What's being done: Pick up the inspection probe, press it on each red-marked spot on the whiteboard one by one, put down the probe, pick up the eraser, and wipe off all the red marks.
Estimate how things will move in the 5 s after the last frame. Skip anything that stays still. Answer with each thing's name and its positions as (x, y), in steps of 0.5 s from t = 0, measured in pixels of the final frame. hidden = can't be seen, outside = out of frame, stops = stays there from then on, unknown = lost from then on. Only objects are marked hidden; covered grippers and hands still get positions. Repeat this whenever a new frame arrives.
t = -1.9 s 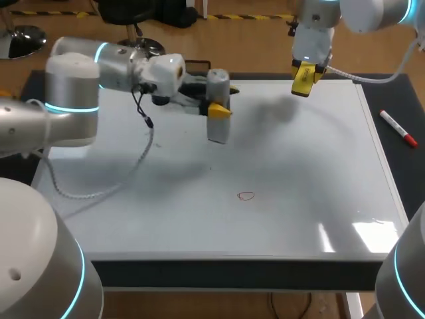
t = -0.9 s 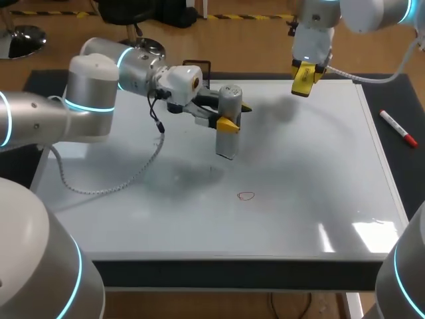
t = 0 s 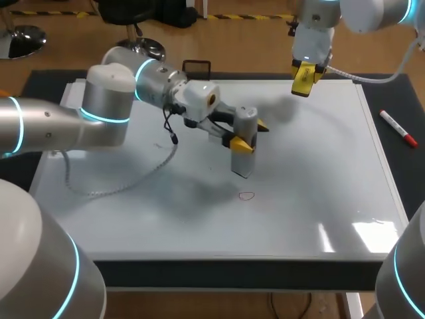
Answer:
gray inspection probe: (244, 142) (250, 154) (250, 162) (248, 165) (247, 165) (244, 155) (238, 137) (226, 119) (207, 106) (191, 97) (184, 96)
robot's left gripper: (256, 136) (263, 148) (262, 157) (260, 161) (259, 161) (261, 159) (258, 137) (240, 114) (216, 98) (202, 89) (191, 88)

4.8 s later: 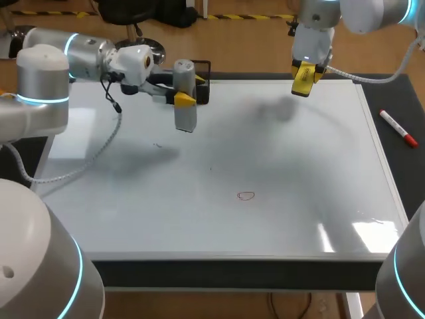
gray inspection probe: (185, 96) (181, 97) (177, 98) (173, 98) stops
yellow whiteboard eraser: (304, 79) (302, 80) (301, 81) (296, 85) (277, 101) (259, 123) (245, 148) (236, 169) (235, 184) (234, 189) (234, 192)
robot's left gripper: (197, 89) (184, 90) stops
robot's right gripper: (307, 77) (307, 77) (307, 77) (299, 82) (281, 94) (257, 116) (245, 143) (236, 164) (235, 181) (233, 186) (233, 189)

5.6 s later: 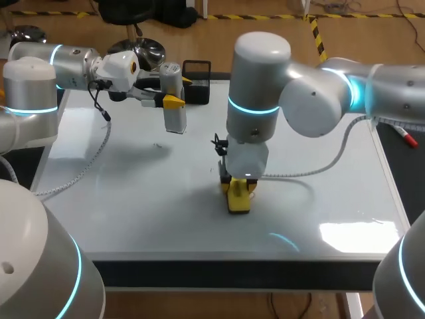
yellow whiteboard eraser: (238, 193) (249, 193) (257, 194) (255, 189) (239, 186) (230, 195) (228, 196) (236, 197) (251, 198) (262, 197) (267, 182)
robot's right gripper: (238, 192) (248, 191) (260, 193) (256, 187) (240, 182) (229, 191) (227, 193) (235, 195) (250, 196) (263, 196) (265, 186)

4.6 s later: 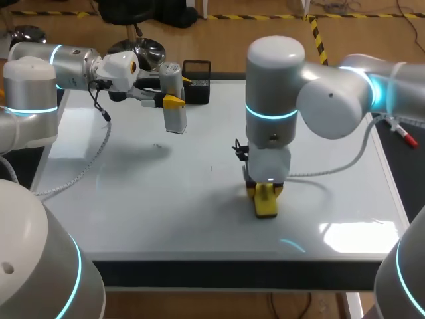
yellow whiteboard eraser: (264, 197) (267, 178) (274, 158) (277, 138) (278, 112) (274, 95) (270, 83) (263, 87) (256, 91) (255, 95) (256, 95)
robot's right gripper: (264, 195) (265, 181) (273, 155) (277, 136) (278, 109) (278, 89) (269, 80) (259, 84) (256, 89) (255, 93) (257, 93)

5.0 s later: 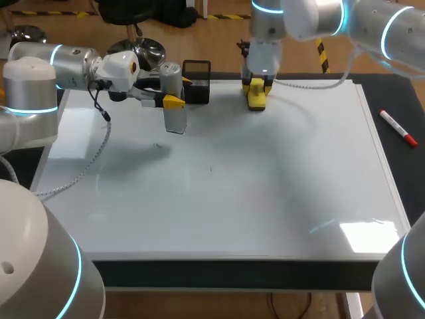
gray inspection probe: (173, 98) (173, 98) (173, 98) (173, 98) (173, 98) (173, 98) (173, 98) (173, 98) (175, 92) (178, 76) (181, 60)
robot's left gripper: (183, 90) (183, 90) (183, 90) (183, 90) (183, 90) (183, 90) (183, 90) (183, 90) (183, 90) (186, 80) (191, 54)
robot's right gripper: (257, 93) (259, 89) (271, 76) (285, 67) (295, 60) (302, 52) stops

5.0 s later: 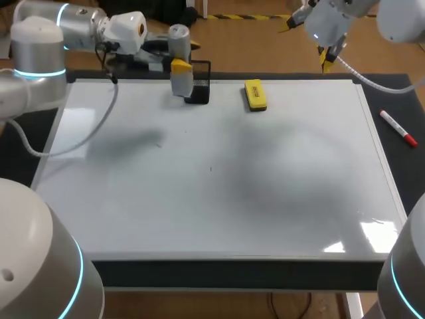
gray inspection probe: (181, 60) (189, 43) (196, 34) (195, 36) (193, 41) (193, 46) (194, 51) (195, 56) (195, 59) stops
robot's left gripper: (191, 54) (199, 36) (206, 27) (206, 29) (201, 32) (203, 36) (204, 42) (204, 47) (205, 50) stops

